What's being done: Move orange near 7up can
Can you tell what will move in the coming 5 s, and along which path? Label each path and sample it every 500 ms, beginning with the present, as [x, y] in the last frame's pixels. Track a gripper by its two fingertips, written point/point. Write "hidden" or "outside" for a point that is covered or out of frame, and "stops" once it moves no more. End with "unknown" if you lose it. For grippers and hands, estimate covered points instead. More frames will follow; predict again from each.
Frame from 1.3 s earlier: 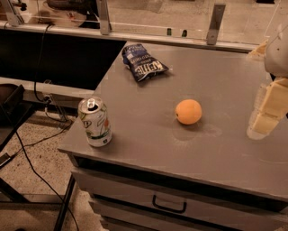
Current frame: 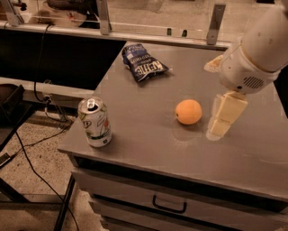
orange: [189, 112] [189, 112] [189, 112] [188, 111] [189, 108] [188, 99] [178, 91] [173, 91] [160, 96] [140, 108] [130, 116]
robot gripper with yellow fingers: [212, 137]/[205, 68] [195, 139]/[191, 77] [186, 135]/[183, 90] [181, 130]/[179, 101] [180, 124]/[179, 99] [179, 114]/[176, 92] [169, 108]/[165, 84] [164, 109]/[160, 84] [151, 113]/[146, 88] [131, 125]/[127, 100] [120, 132]/[117, 107]

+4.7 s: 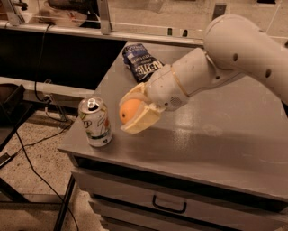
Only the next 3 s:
orange: [134, 112] [129, 117] [127, 118] [127, 121] [129, 127] stops
robot gripper with yellow fingers: [124, 129]/[120, 104] [119, 132]/[116, 108] [116, 134]/[114, 110] [119, 141]/[114, 106] [128, 157]/[118, 94] [134, 154]/[122, 91] [150, 143]/[133, 84]

